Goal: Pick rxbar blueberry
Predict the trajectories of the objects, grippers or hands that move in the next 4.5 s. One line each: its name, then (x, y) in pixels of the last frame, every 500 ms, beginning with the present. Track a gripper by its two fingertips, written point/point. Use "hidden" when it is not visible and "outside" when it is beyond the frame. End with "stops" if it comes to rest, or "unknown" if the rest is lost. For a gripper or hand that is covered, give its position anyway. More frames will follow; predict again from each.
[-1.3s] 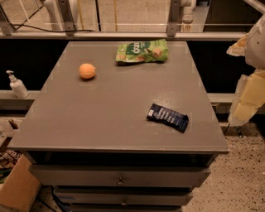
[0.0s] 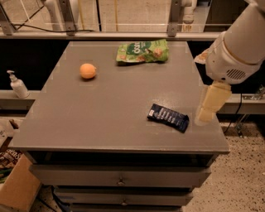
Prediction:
dark blue snack bar: (168, 118) (168, 118) (168, 118) (168, 118) (168, 118) (168, 118) (168, 118) (169, 115) (168, 111) (163, 100)
robot gripper: (201, 123)/(196, 60) (192, 127)/(192, 69) (183, 131)/(189, 78) (176, 134)/(185, 86) (172, 135)/(182, 91) (169, 135)/(179, 97) (168, 130)/(176, 103) (170, 123)/(175, 106) (169, 118)/(173, 106) (165, 107)/(169, 95)

